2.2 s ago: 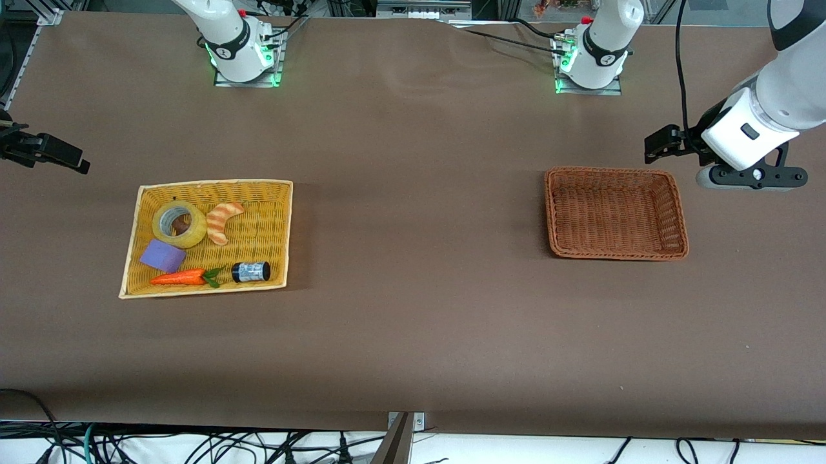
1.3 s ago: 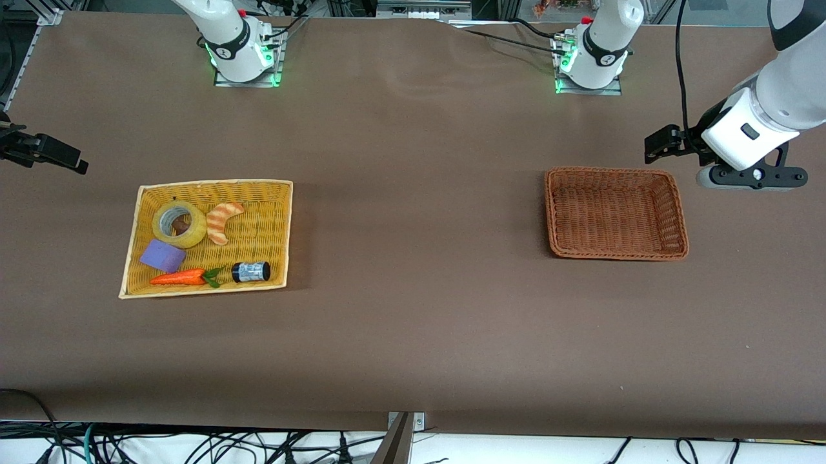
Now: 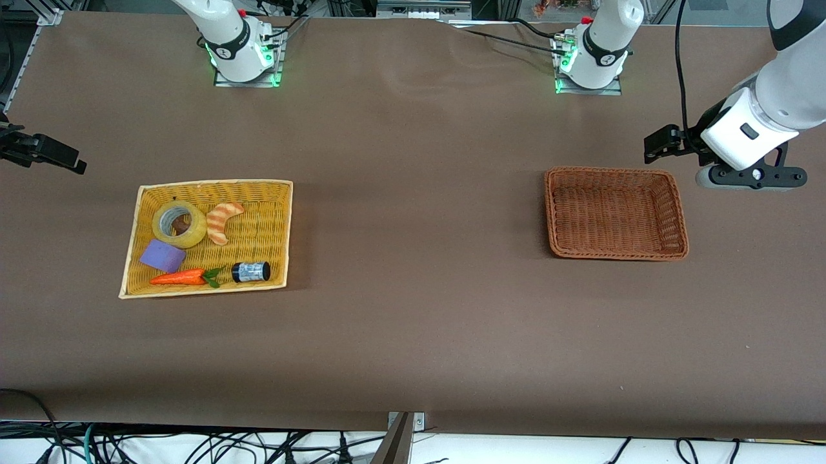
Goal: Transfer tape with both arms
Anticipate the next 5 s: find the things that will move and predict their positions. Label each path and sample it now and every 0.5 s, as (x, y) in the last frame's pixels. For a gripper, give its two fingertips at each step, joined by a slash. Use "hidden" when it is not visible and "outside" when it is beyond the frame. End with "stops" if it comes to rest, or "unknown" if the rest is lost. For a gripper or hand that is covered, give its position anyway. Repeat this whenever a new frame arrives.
robot's right gripper: (32, 162)/(82, 169) (32, 162)/(82, 169) (37, 165)/(86, 172) (62, 170)/(109, 176) (116, 202)/(155, 207) (140, 210)/(176, 215) (159, 213)/(193, 219) (175, 213)/(208, 218) (178, 215)/(210, 221) (182, 216)/(214, 222) (194, 220)/(209, 223)

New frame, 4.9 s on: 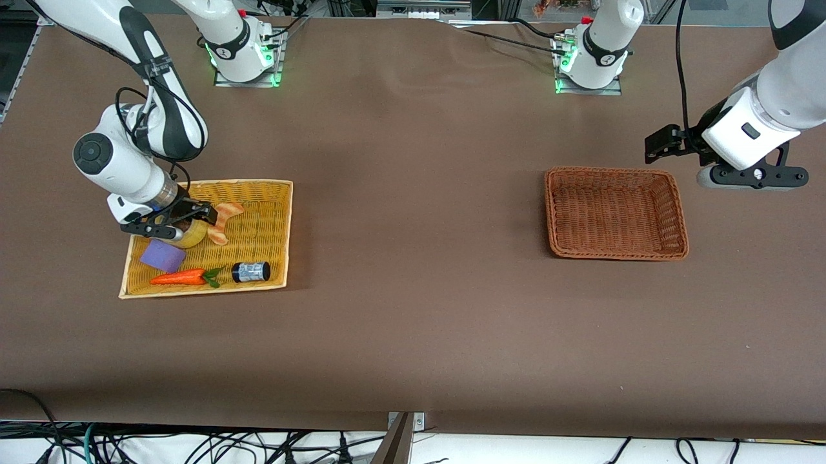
yellow tape roll: (183, 226) (184, 221) (182, 214) (228, 198) (303, 194) (383, 191) (404, 202) (410, 201) stops
robot's left gripper: (648, 158)/(699, 160) (648, 158)/(699, 160) (649, 158)/(699, 160) (649, 158)/(699, 160) (651, 158)/(701, 160) (651, 158)/(701, 160) (650, 158)/(700, 160) (643, 159)/(692, 160) (638, 161)/(686, 163) (624, 161)/(669, 164) (534, 176)/(575, 175)
robot's right gripper: (190, 219)/(212, 223) (197, 222)/(205, 223) (190, 211)/(198, 211) (228, 193)/(237, 194) (317, 179)/(325, 181) (396, 188)/(404, 190) (415, 203)/(422, 205) (421, 203)/(429, 205) (419, 202)/(441, 208) (356, 201)/(395, 211) (195, 207)/(242, 209)

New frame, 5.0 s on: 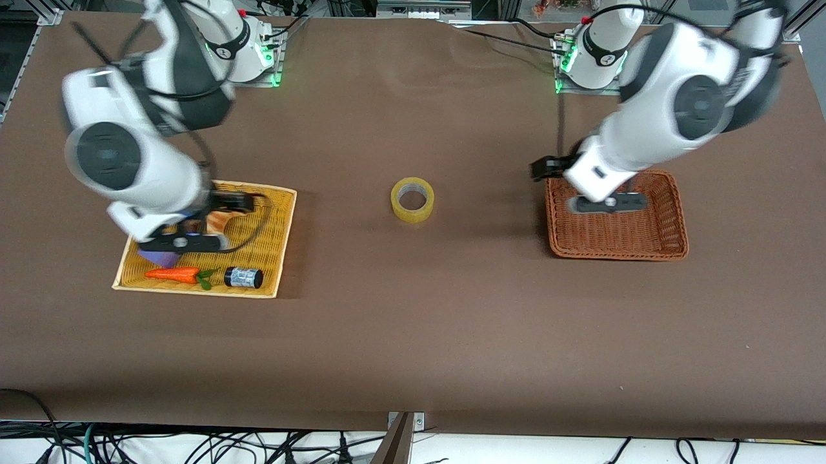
yellow tape roll: (413, 200) (413, 200) (413, 200) (413, 200) (417, 202) (437, 205) (532, 200) (595, 198) (595, 204) stops
robot's left gripper: (534, 176)/(575, 175) (450, 188)/(486, 181) (420, 189)/(452, 181) (411, 197)/(442, 188) (421, 199)/(432, 196) (446, 202)/(454, 200) (552, 200)/(561, 201) (612, 202)/(621, 205) (608, 213)/(617, 216) (604, 203)/(636, 216) (640, 173)/(684, 189)
robot's right gripper: (195, 207)/(242, 209) (92, 202)/(140, 201) (21, 170)/(72, 170) (14, 161)/(64, 164) (13, 168)/(64, 170) stops

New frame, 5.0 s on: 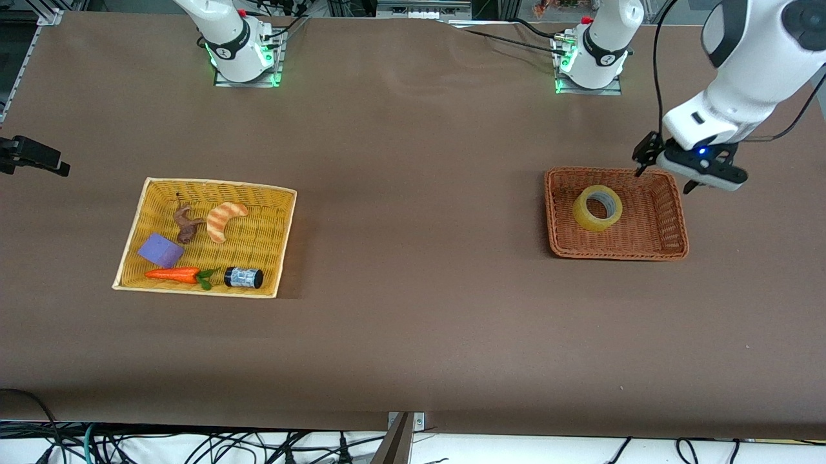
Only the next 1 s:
robot's left gripper: (640, 173)/(684, 189) (667, 134)/(718, 150) (669, 148)/(722, 160)

